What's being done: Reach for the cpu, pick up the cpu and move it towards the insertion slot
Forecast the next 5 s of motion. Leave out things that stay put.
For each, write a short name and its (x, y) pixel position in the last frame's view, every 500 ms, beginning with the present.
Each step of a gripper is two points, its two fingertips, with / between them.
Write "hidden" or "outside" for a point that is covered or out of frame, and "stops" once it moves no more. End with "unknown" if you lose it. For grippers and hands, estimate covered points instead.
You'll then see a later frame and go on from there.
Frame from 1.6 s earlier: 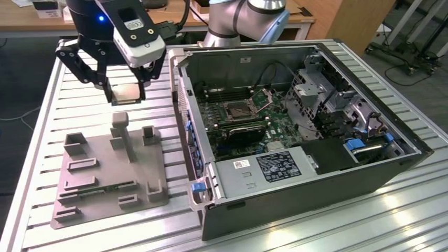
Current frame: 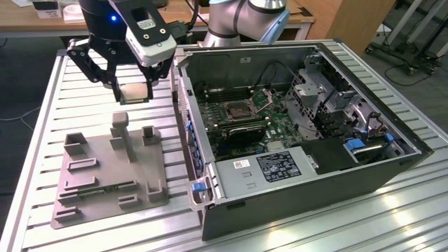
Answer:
square silver CPU chip: (134, 93) (136, 93) (138, 93) (140, 92) (143, 92) (147, 92) (151, 92) (154, 91) (156, 91) (158, 91) (160, 91)
gripper: (151, 94)/(123, 96) (151, 94)/(124, 96) (152, 94)/(125, 96) (156, 94)/(129, 96) (161, 94)/(134, 95) (165, 93)/(138, 95) (168, 93)/(141, 95) (170, 93)/(143, 95) (172, 93)/(145, 95) (174, 93)/(147, 94) (176, 93)/(149, 94)

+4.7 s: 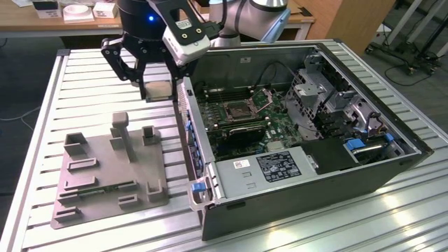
square silver CPU chip: (159, 91) (161, 91) (163, 91) (164, 90) (166, 90) (168, 90) (170, 90) (172, 90) (173, 90) (175, 90) (177, 89)
gripper: (174, 93)/(148, 94) (176, 93)/(150, 94) (178, 92)/(152, 94) (180, 92)/(154, 94) (181, 92)/(156, 94) (183, 92)/(157, 94) (185, 92)/(159, 94) (186, 92)/(161, 94) (188, 92)/(163, 93) (190, 92)/(165, 93) (192, 91)/(167, 93)

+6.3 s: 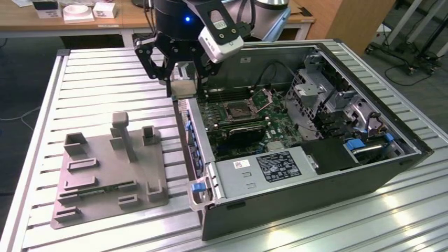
square silver CPU chip: (183, 89) (187, 89) (190, 89) (193, 88) (197, 88) (198, 88) (200, 88) (201, 88) (202, 88) (205, 87) (211, 87)
gripper: (198, 91)/(173, 93) (201, 91)/(177, 92) (205, 91)/(181, 92) (208, 90)/(184, 92) (210, 90)/(186, 92) (212, 90)/(188, 92) (212, 90)/(189, 92) (212, 90)/(189, 92) (213, 90)/(189, 92) (217, 90)/(194, 92) (223, 90)/(200, 91)

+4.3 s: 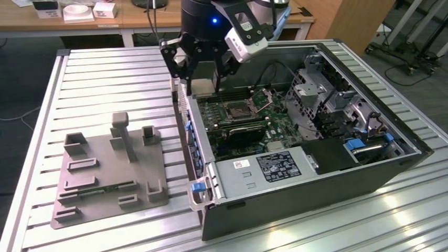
square silver CPU chip: (203, 87) (209, 87) (215, 86) (220, 85) (226, 83) (232, 80) (238, 79) (241, 79) (243, 78) stops
gripper: (215, 90)/(192, 92) (221, 90)/(198, 91) (226, 89)/(204, 91) (231, 87)/(209, 89) (236, 85)/(214, 87) (242, 83)/(221, 84) (248, 82)/(227, 83) (251, 81)/(230, 82) (253, 81)/(232, 82) stops

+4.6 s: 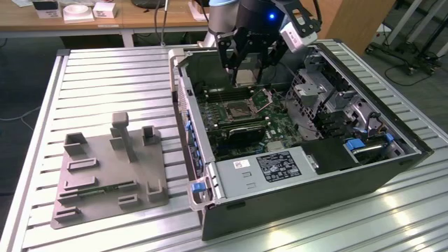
square silver CPU chip: (246, 78) (246, 77) (247, 77) (247, 77) (247, 77) (247, 77) (246, 76) (246, 75) (246, 73) (247, 71) (249, 69)
gripper: (254, 81)/(234, 82) (256, 80)/(236, 82) (257, 80)/(236, 81) (257, 80)/(237, 81) (256, 79)/(236, 80) (256, 79)/(236, 80) (256, 79)/(236, 80) (256, 78)/(236, 79) (256, 76)/(236, 78) (256, 74)/(237, 75) (258, 72)/(239, 73)

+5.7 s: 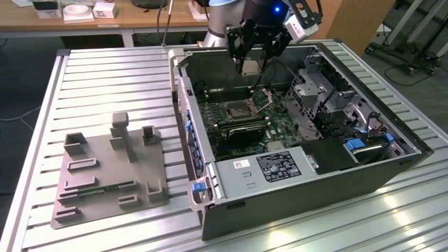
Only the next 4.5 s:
square silver CPU chip: (251, 68) (253, 68) (255, 66) (257, 64) (256, 62) (255, 59) (254, 56) (252, 55) stops
gripper: (260, 71)/(241, 72) (261, 70)/(243, 71) (263, 69)/(245, 70) (265, 67)/(247, 68) (264, 64)/(246, 65) (263, 62)/(246, 63) (262, 60)/(244, 60) (260, 57)/(243, 58) stops

